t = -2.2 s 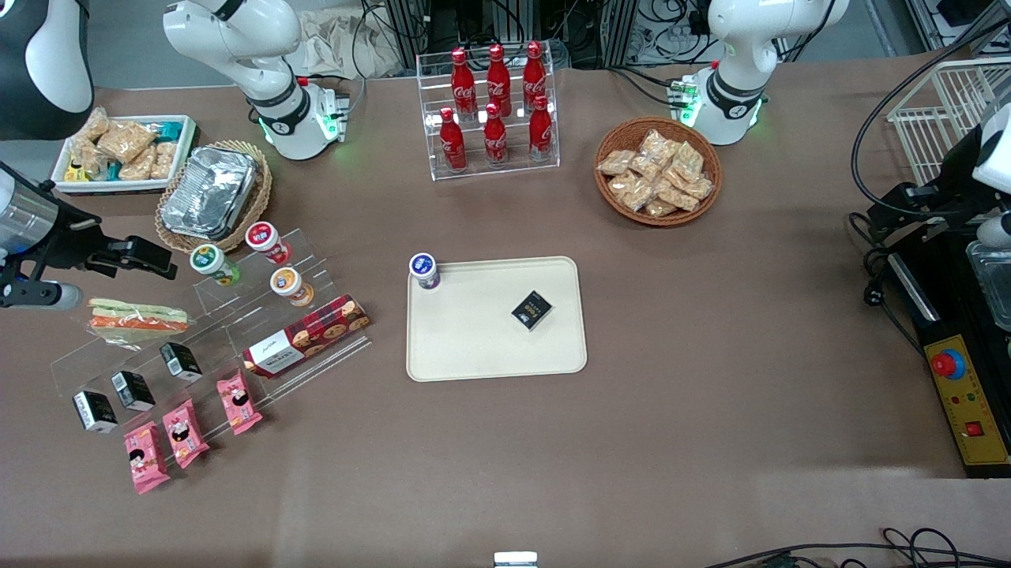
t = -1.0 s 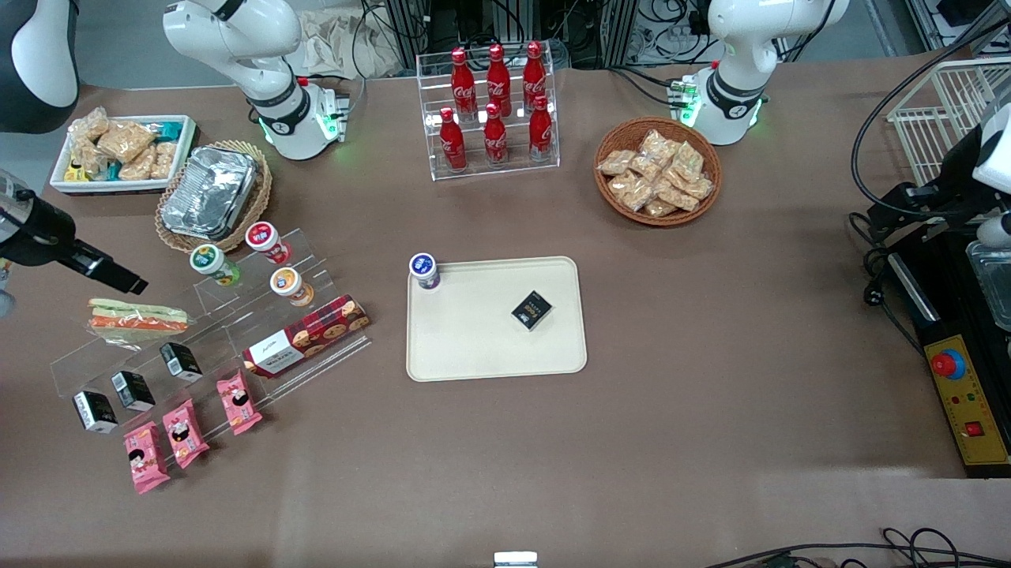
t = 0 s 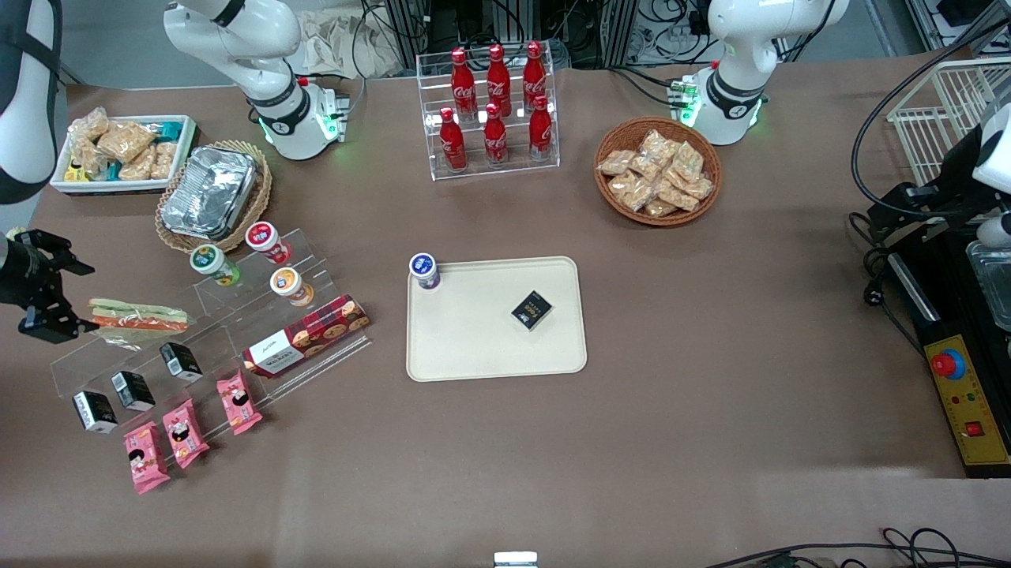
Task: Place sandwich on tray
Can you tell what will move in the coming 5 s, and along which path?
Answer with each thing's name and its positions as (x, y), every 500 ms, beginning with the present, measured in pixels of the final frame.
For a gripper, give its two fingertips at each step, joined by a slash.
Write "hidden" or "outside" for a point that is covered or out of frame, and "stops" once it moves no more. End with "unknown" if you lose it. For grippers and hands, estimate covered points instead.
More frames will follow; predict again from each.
wrapped sandwich: (137, 320) (137, 320) (137, 320) (138, 320) (139, 320) (140, 320) (138, 323) (130, 331) (108, 346) (159, 329) (230, 321)
gripper: (90, 275)/(95, 326) (95, 292)/(86, 343) (99, 293)/(90, 343) (112, 296)/(102, 343) (117, 287)/(107, 333) (128, 300)/(116, 343) (129, 311)/(123, 337) (107, 330)/(105, 342) (81, 351)/(81, 361) (130, 335)/(137, 341) (206, 326)/(216, 329)

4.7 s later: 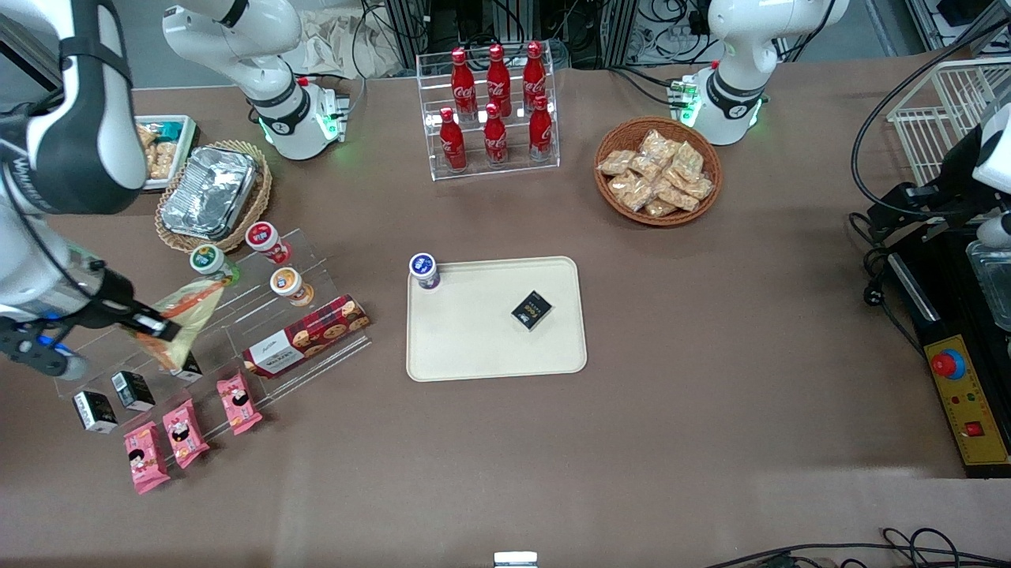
wrapped sandwich: (183, 320) (267, 321) (366, 310) (441, 302) (477, 311) (496, 319) (505, 326) (497, 341) (491, 347) stops
gripper: (166, 329)/(175, 334) (241, 321)/(253, 321) (347, 292)/(357, 286) (457, 297)/(462, 288) (504, 312)/(505, 303) (510, 319)/(509, 311) (526, 323)/(524, 315) (507, 345)/(506, 337) (502, 351)/(501, 343) (499, 365)/(497, 332) (471, 374)/(475, 331)

